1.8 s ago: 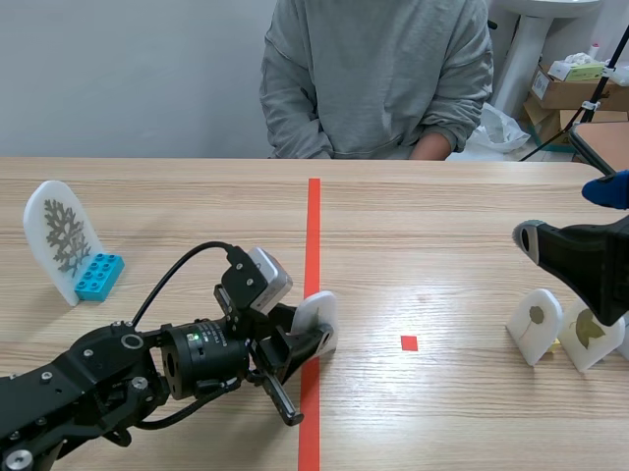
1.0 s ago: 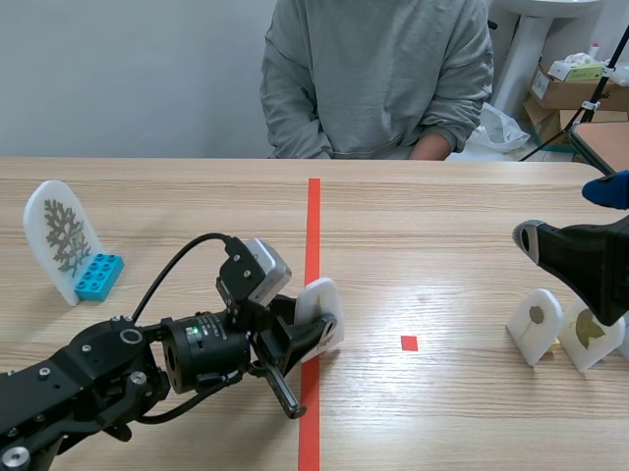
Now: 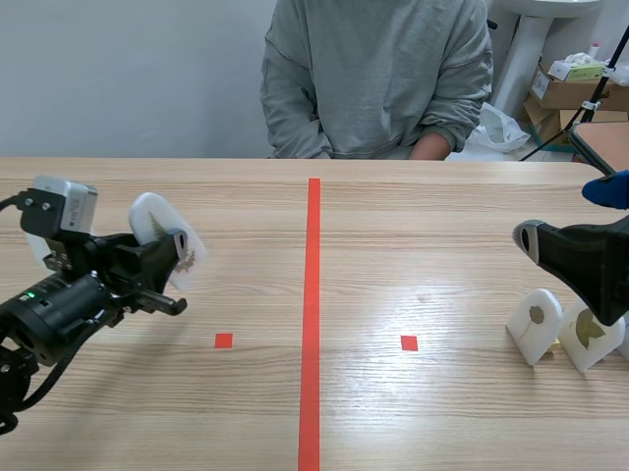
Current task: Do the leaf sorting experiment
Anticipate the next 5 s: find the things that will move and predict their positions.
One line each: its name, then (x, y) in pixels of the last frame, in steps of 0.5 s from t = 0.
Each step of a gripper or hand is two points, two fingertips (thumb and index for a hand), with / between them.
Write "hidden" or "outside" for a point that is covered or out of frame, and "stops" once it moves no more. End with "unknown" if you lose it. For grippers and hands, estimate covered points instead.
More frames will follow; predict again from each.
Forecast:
white plaque with sparse fern leaf: (168, 240) (144, 259) (120, 277) (105, 290) stops
robot's left gripper: (184, 234)/(185, 234) (125, 252)/(126, 252) (117, 275)/(118, 275) (114, 285)/(114, 285) (88, 285)/(141, 285) (81, 284)/(148, 285) (72, 245)/(145, 253) (90, 182)/(168, 218) (108, 240)/(171, 289) (102, 243)/(165, 283) (89, 235)/(152, 274)
robot's right gripper: (523, 230)/(584, 190) (517, 231)/(579, 194) (517, 231)/(579, 194) (518, 231)/(579, 194) (517, 231)/(579, 194) (517, 231)/(579, 194) (517, 231)/(579, 194) (517, 231)/(579, 194) (537, 248)/(596, 208) (566, 333)/(621, 295) (546, 305)/(578, 272)

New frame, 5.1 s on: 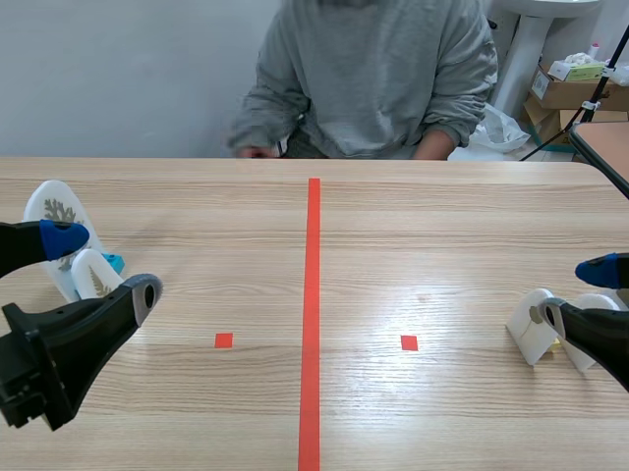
white plaque with dense fern leaf: hidden hidden hidden hidden (230, 156) (336, 121) (329, 231) (312, 325) stops
hand on the left: (272, 156)/(254, 161) outside outside outside (239, 143)/(225, 147) (331, 115)/(326, 125) (338, 222)/(307, 235) (351, 285)/(276, 299) outside outside outside
robot's right gripper: (546, 306)/(578, 273) (546, 306)/(578, 273) (538, 311)/(585, 263) (534, 300)/(588, 241) (533, 294)/(587, 234) stops

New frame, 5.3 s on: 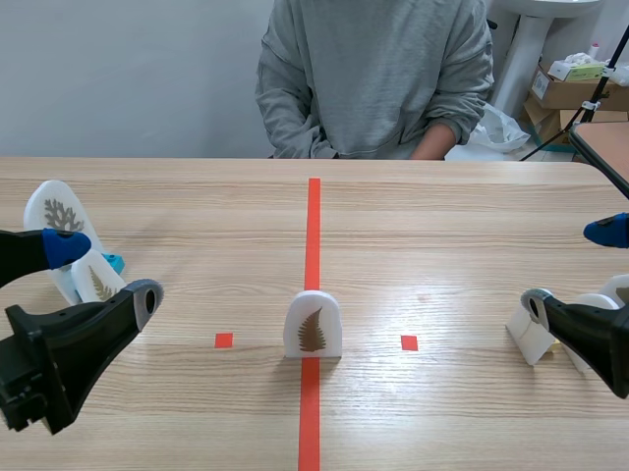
white plaque with dense fern leaf: (313, 325) (313, 325) (313, 325) (313, 325) (315, 325) (317, 325) (317, 325) (317, 325) (317, 325) (320, 331) (322, 336)
robot's left gripper: (92, 244)/(154, 281) (92, 244)/(154, 281) (92, 244)/(154, 280) (115, 238)/(167, 282) (183, 281)/(219, 337) (239, 304)/(273, 357) (292, 323)/(332, 373) (316, 309)/(354, 364) (317, 313)/(353, 371) (329, 333)/(336, 344) (332, 337)/(333, 338)
robot's right gripper: (533, 294)/(587, 235) (533, 294)/(587, 235) (533, 294)/(587, 235) (533, 295)/(587, 235) (532, 280)/(588, 220) stops

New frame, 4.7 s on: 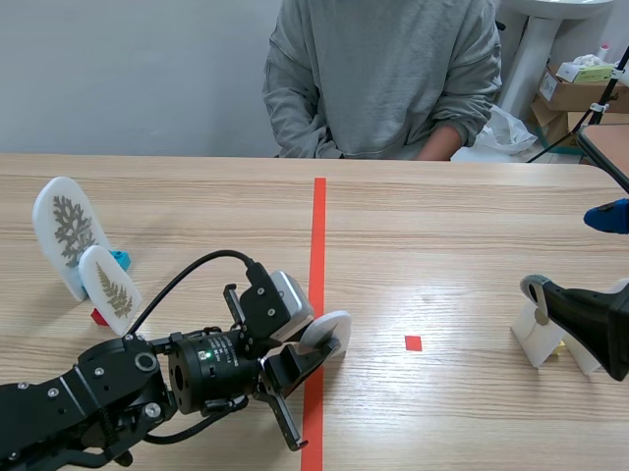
white plaque with sparse fern leaf: (110, 290) (110, 290) (110, 290) (110, 290) (98, 292) (51, 297) stops
white plaque with dense fern leaf: (322, 336) (322, 336) (328, 319) (287, 272) (201, 246) (154, 277) (155, 288) stops
robot's left gripper: (332, 337)/(333, 339) (332, 337)/(333, 338) (339, 316)/(339, 317) (294, 271)/(294, 272) (203, 236)/(204, 236) (162, 268)/(163, 268) (153, 278)/(170, 280) (141, 277)/(187, 282) (135, 276)/(193, 282) (134, 238)/(194, 246) (113, 199)/(181, 218)

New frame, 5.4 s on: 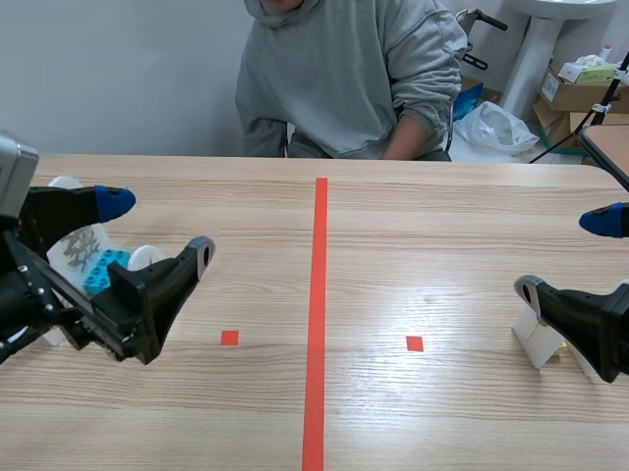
tall white plaque with thin stalk: hidden hidden hidden hidden (352, 186) (309, 265) (308, 306) (310, 312) stops
hand on the left: outside (249, 157)/(232, 162) (356, 160)/(346, 167) outside (357, 195)/(340, 203) (336, 291)/(296, 297) (342, 330)/(289, 342) (333, 204)/(295, 222) (352, 155)/(330, 164) outside outside
robot's left gripper: (138, 201)/(206, 237) (140, 276)/(205, 322) (63, 252)/(133, 294) (61, 248)/(129, 290) stops
robot's right gripper: (526, 280)/(583, 223) (526, 280)/(583, 223) (527, 296)/(583, 239) (529, 324)/(583, 265) stops

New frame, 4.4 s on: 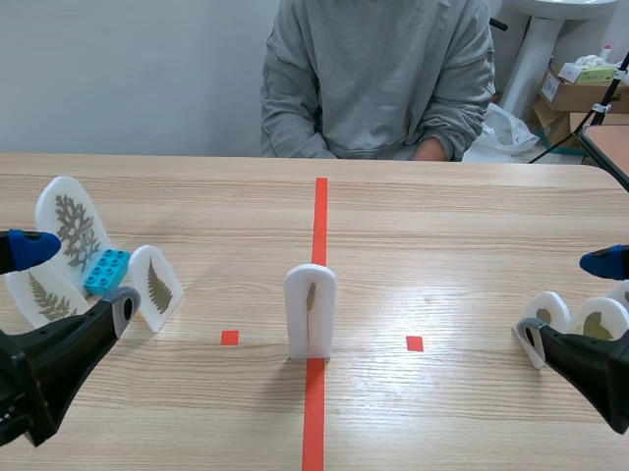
robot's left gripper: (62, 247)/(130, 288) (62, 247)/(130, 288) (62, 247)/(130, 289) (62, 247)/(131, 290) (62, 247)/(131, 290) (62, 238)/(131, 280) (62, 238)/(131, 280) (62, 238)/(131, 280) (62, 230)/(132, 272) stops
robot's right gripper: (529, 323)/(583, 265) (529, 326)/(583, 268) (520, 305)/(574, 247) (414, 325)/(447, 246) (384, 341)/(400, 257) (349, 338)/(374, 262) (300, 364)/(325, 281) (298, 362)/(317, 295) (300, 342)/(309, 310) (290, 327)/(293, 319) (291, 327)/(293, 320)

